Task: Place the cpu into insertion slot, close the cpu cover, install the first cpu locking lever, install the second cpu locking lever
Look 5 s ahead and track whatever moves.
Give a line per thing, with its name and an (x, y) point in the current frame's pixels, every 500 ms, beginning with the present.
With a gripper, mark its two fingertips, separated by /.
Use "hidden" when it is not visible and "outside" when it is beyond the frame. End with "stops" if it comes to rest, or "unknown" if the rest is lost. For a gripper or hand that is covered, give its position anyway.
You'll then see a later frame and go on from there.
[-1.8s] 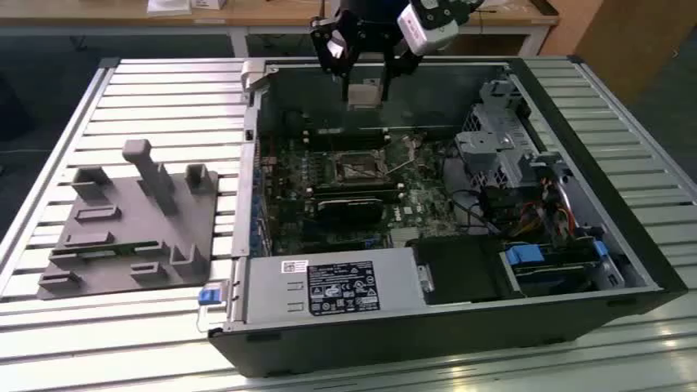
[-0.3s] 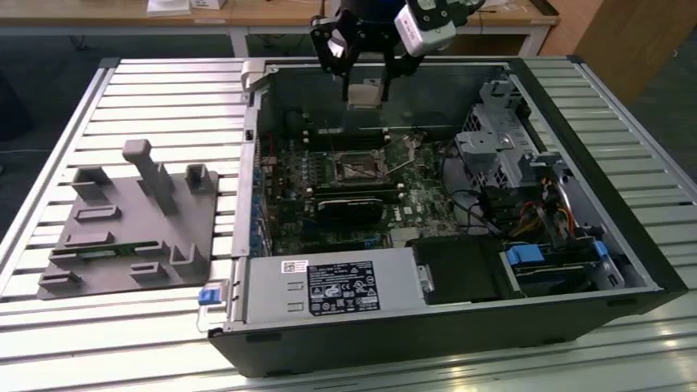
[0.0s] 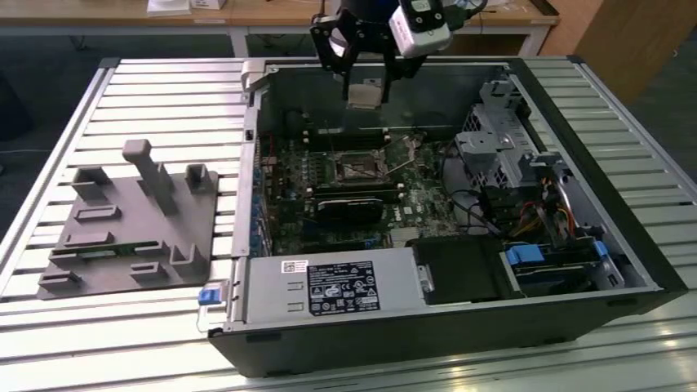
gripper: (380, 108)/(347, 105) (381, 109)/(349, 104) (382, 111)/(350, 104) (382, 113)/(351, 104) (383, 115)/(353, 104) (383, 116)/(354, 105) (383, 118)/(356, 105) (383, 119)/(357, 104) stops

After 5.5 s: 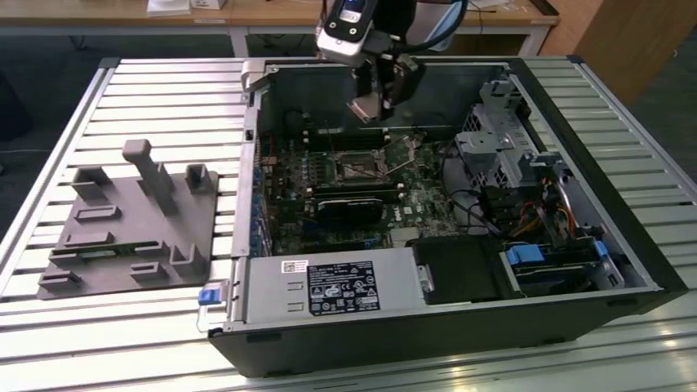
silver square CPU: (367, 108) (368, 109) (369, 111) (370, 112) (369, 113) (368, 115) (366, 117) (365, 118) (364, 120) stops
gripper: (382, 126)/(364, 107) (382, 128)/(366, 109) (381, 131)/(368, 110) (380, 134)/(369, 113) (378, 135)/(368, 114) (375, 136)/(367, 115) (374, 140)/(367, 118) (371, 138)/(364, 118) (368, 141)/(363, 120) stops

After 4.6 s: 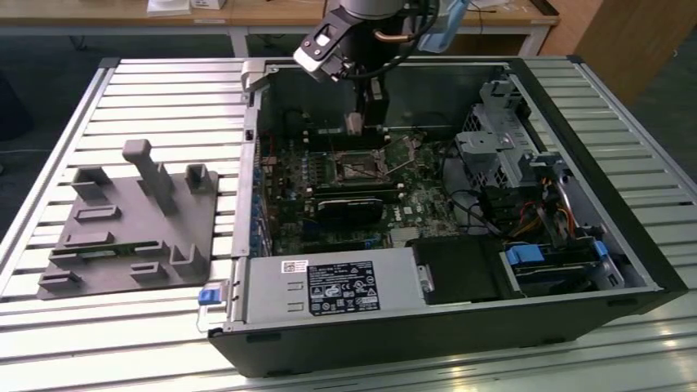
silver square CPU: (364, 123) (363, 126) (363, 130) (363, 134) (363, 136) (363, 137) (363, 139) (362, 140) (362, 143) stops
gripper: (367, 143)/(362, 123) (366, 146)/(362, 126) (366, 150)/(362, 130) (366, 154)/(362, 135) (366, 156)/(361, 137) (365, 156)/(361, 136) (365, 158)/(361, 138) (365, 159)/(361, 140) (365, 161)/(360, 142) (364, 165)/(360, 145) (364, 167)/(360, 147)

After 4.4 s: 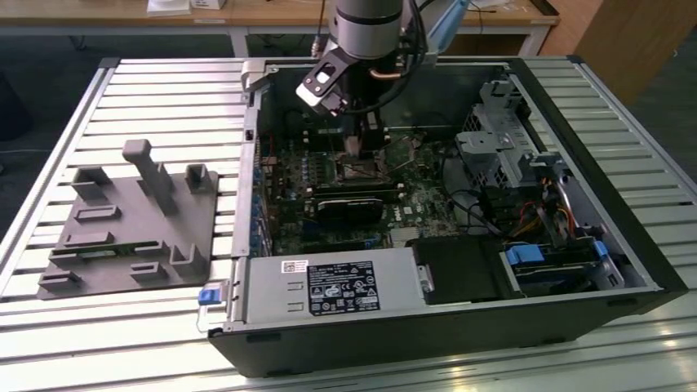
silver square CPU: (362, 146) (361, 148) (361, 150) (361, 152) (360, 154) (360, 156) (360, 159) stops
gripper: (364, 164)/(360, 144) (364, 166)/(360, 147) (363, 169)/(359, 150) (363, 170)/(359, 151) (363, 173)/(359, 153) (363, 175)/(359, 156) (362, 178)/(359, 158) stops

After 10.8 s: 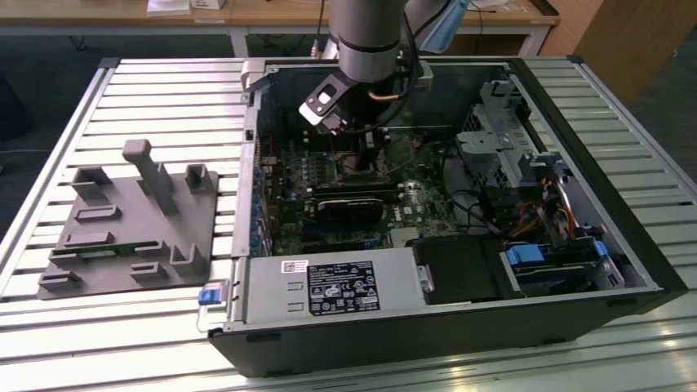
gripper: (361, 176)/(358, 158) (361, 174)/(359, 164) (360, 171)/(360, 169) (360, 170)/(360, 170) (360, 169)/(360, 169) (361, 168)/(361, 168) (361, 165)/(361, 165) (361, 161)/(361, 161) (362, 155)/(362, 155) (363, 147)/(363, 147) (363, 146)/(363, 146)

